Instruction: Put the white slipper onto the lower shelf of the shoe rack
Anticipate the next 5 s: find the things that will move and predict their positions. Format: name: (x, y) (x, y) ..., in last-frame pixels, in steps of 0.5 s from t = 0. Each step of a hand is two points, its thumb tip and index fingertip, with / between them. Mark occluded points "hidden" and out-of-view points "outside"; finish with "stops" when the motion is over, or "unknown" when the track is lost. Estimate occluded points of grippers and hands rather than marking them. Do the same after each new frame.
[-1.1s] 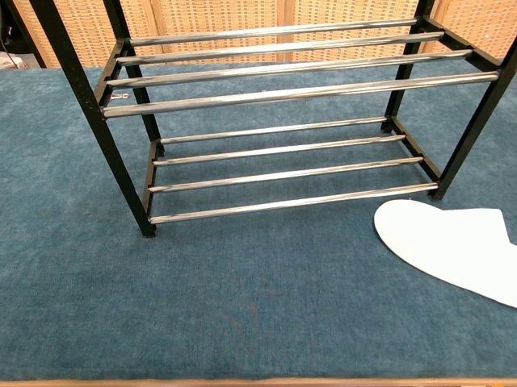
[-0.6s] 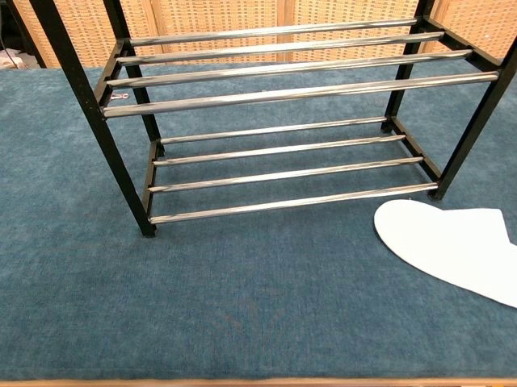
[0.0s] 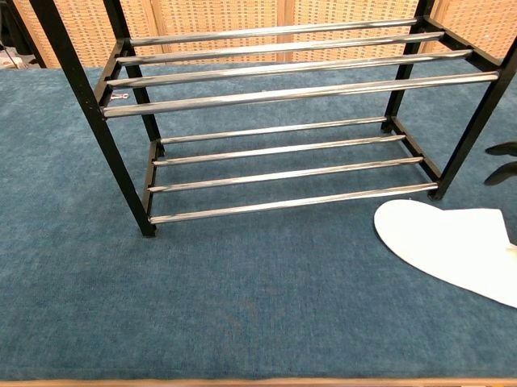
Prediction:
white slipper: (472, 252) (472, 252) (472, 253) (468, 255) (454, 254) (430, 249) (410, 241) (397, 226) (385, 205) (374, 191) (359, 187)
five-fingered robot hand: (515, 248)/(486, 183) (511, 263)/(461, 205) (490, 259)/(443, 218) (480, 240)/(464, 224) (465, 230)/(448, 213) (434, 214)/(419, 199) (404, 204)/(392, 190) (388, 190)/(379, 176) (379, 172)/(371, 159) (367, 160)/(360, 146) (351, 157)/(345, 144)

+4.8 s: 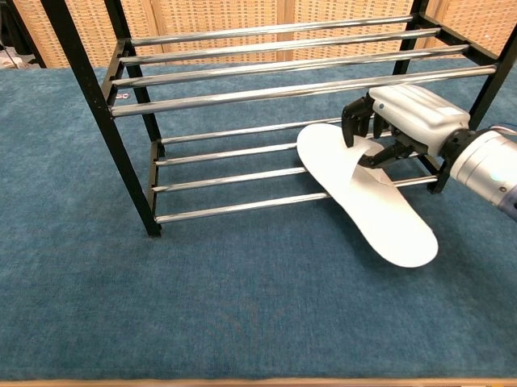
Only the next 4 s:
white slipper: (364, 191) (350, 181) (347, 163) (354, 164) stops
five-fingered robot hand: (356, 160)/(350, 147) (343, 152)/(337, 139) (343, 134)/(340, 121) (341, 155)/(321, 96) (344, 163)/(324, 104) (356, 176)/(334, 116) (398, 206)/(368, 143) (480, 230)/(451, 164) outside

